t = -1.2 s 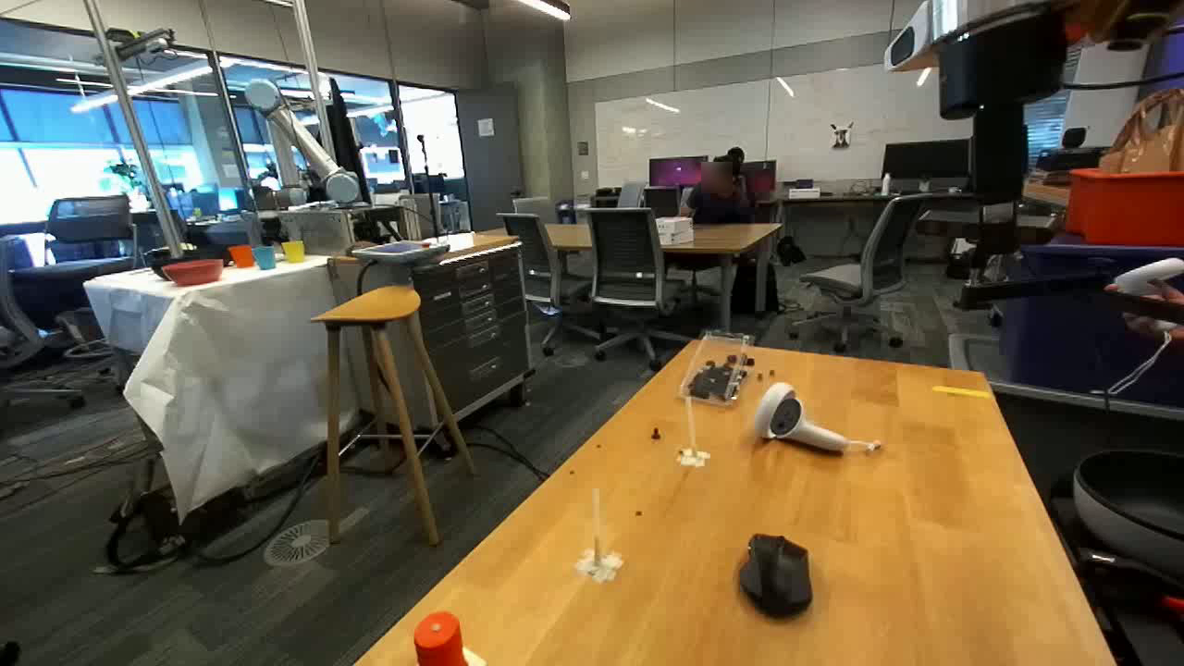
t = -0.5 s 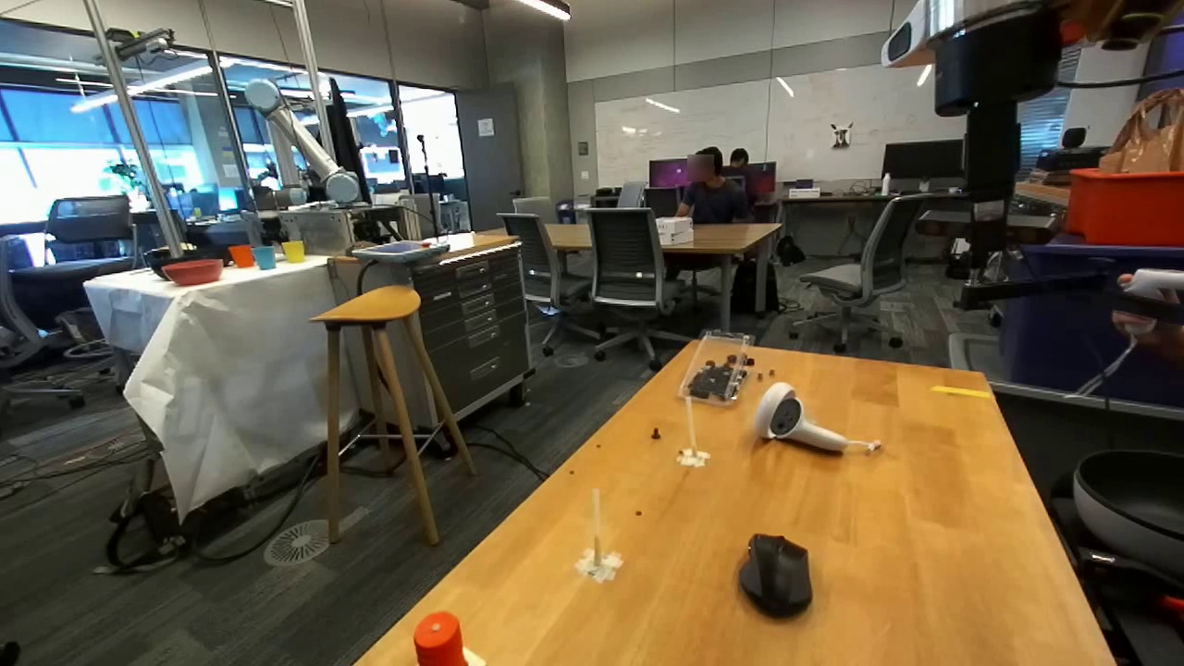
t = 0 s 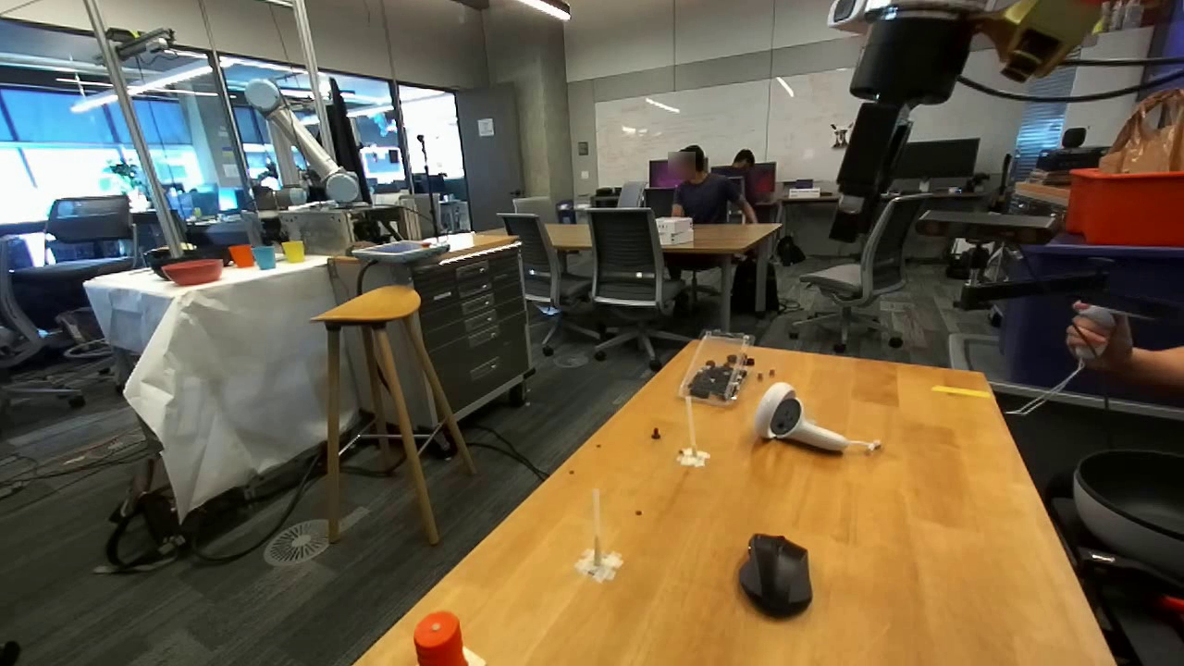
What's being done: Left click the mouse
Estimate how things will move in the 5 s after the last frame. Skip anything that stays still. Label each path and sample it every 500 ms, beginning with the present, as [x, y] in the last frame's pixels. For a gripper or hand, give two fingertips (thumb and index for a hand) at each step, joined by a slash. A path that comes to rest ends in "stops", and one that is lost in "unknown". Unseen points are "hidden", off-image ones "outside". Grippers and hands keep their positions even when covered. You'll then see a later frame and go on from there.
white VR controller: [1093, 331] [1096, 363] [1100, 394] [1102, 419] [1101, 434] [1097, 443] [1098, 437] [1102, 416] [1102, 377] [1102, 324] [1108, 299]
human hand: [1079, 307]/[1073, 329] [1084, 343]/[1068, 355] [1089, 380]/[1062, 382] [1092, 409]/[1059, 405] [1090, 425]/[1056, 420] [1087, 434]/[1053, 430] [1089, 426]/[1055, 424] [1096, 403]/[1064, 404] [1100, 363]/[1066, 364] [1101, 310]/[1063, 313] [1099, 291]/[1060, 297]
gripper: [856, 233]/[841, 242] [784, 328]/[776, 337] [761, 413]/[761, 414] [766, 457]/[765, 457] [771, 490]/[771, 491] [763, 503]/[763, 503] [758, 523]/[757, 524] [761, 528]/[761, 529] [750, 520]/[750, 520] [761, 447]/[761, 448] [811, 357]/[811, 357]

